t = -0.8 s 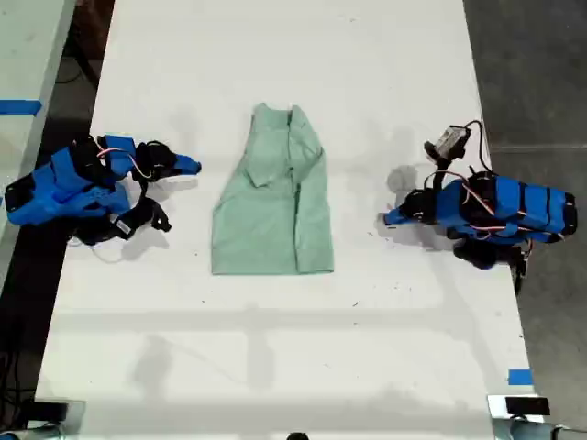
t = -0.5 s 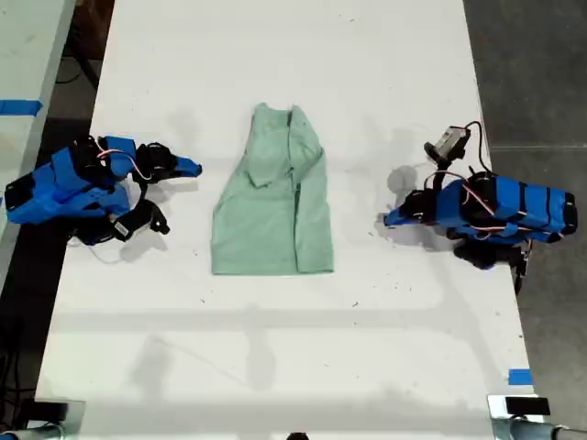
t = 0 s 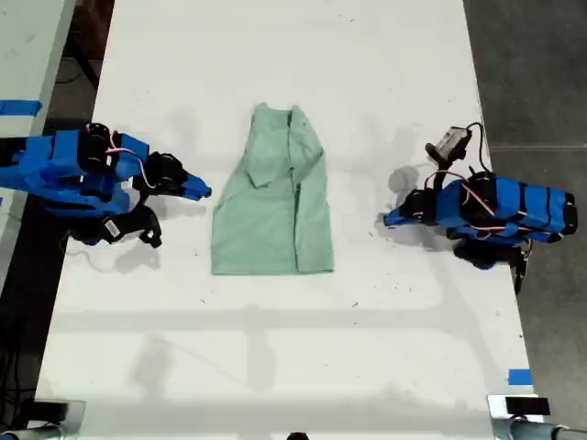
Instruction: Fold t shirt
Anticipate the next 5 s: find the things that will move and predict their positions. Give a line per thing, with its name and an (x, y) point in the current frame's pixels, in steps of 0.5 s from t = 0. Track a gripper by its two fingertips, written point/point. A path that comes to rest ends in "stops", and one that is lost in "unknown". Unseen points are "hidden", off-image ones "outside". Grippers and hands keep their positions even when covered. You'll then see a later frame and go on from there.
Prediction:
robot's left gripper: (205, 195)/(207, 194) (218, 220)/(228, 220) (216, 219)/(216, 219) (268, 215)/(268, 215) (295, 222)/(306, 225) (258, 179)/(258, 179) (208, 194)/(208, 194) stops

